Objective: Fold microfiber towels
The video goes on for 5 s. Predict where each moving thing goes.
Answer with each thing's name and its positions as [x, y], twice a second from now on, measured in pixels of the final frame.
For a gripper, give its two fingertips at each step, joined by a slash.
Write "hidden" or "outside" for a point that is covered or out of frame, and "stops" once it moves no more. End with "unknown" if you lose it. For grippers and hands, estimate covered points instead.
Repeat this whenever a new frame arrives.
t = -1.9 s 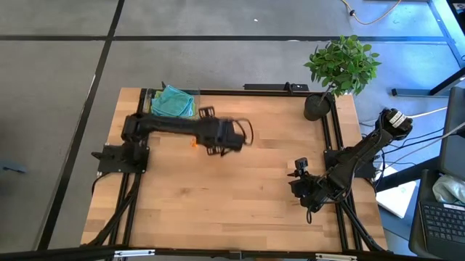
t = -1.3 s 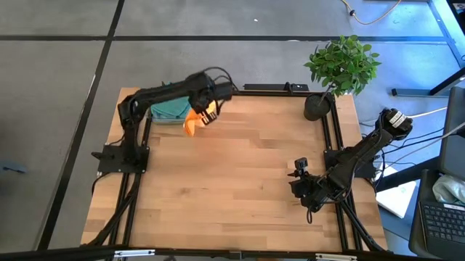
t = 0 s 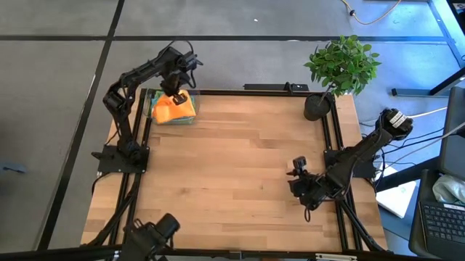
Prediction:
robot's left gripper: [168, 96]/[168, 96] [175, 88]/[176, 90] [160, 89]/[164, 94] [181, 92]/[184, 96] [184, 100]/[186, 105] [186, 97]/[188, 102] [169, 93]/[172, 98] [165, 99]/[168, 104] [170, 99]/[172, 105] [181, 109]/[183, 115] [178, 111]/[180, 116]
robot's right gripper: [289, 181]/[287, 174] [284, 176]/[283, 169] [282, 175]/[280, 168] [279, 171]/[277, 164] [278, 172]/[276, 165] [275, 172]/[273, 165] [274, 172]/[273, 165] [273, 174]/[272, 167] stops

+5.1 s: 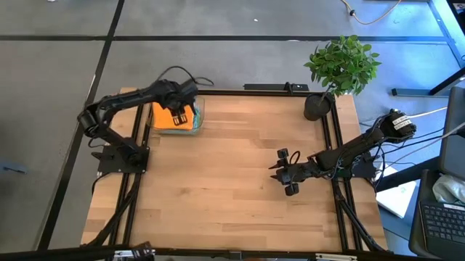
orange microfiber towel: [173, 115] [172, 112] [172, 110] [172, 109] [170, 107] stops
robot's left gripper: [176, 104]/[178, 110] [169, 98]/[172, 103] [168, 95]/[171, 100] [211, 106]/[214, 111] [198, 124]/[201, 130] [191, 124]/[194, 129] [205, 131]/[208, 136] [195, 155]/[195, 155] [185, 165]/[185, 165] [187, 163]/[187, 164] [194, 155]/[194, 155]
robot's right gripper: [271, 176]/[269, 169] [271, 176]/[269, 169] [271, 176]/[270, 169] [273, 176]/[271, 169] [275, 175]/[274, 168] [277, 173]/[276, 166] [276, 168]/[276, 160] [285, 165]/[285, 159] [290, 166]/[290, 165] [291, 166]/[290, 165] [291, 160]/[291, 160]

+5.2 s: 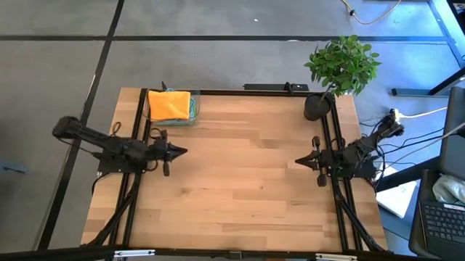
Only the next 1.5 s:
robot's left gripper: [188, 151]/[188, 151] [183, 145]/[183, 145] [183, 144]/[183, 144] [183, 140]/[183, 140]
robot's right gripper: [295, 161]/[295, 161] [301, 171]/[301, 171] [294, 157]/[294, 157] [294, 152]/[294, 152]

